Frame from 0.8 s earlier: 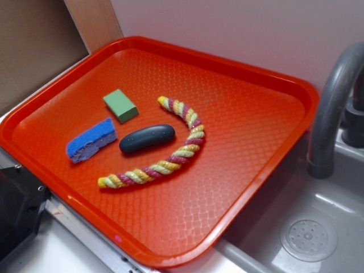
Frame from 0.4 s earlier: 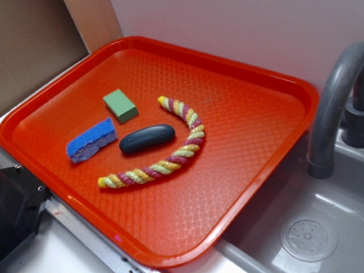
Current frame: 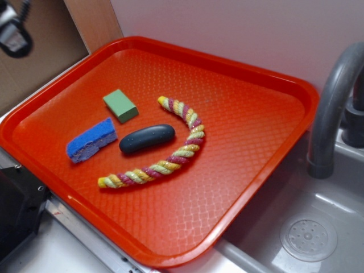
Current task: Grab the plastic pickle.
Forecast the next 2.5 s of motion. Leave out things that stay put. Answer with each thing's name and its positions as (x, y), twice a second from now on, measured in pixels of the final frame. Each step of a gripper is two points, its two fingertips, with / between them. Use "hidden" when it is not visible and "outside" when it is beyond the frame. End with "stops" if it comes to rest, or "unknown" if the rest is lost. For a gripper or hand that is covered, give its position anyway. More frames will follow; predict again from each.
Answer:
robot's right gripper: (18, 19)/(31, 43) (129, 62)/(134, 97) (158, 111)/(159, 146) (159, 126)/(159, 160) (163, 132)/(162, 157) (161, 131)/(161, 155)

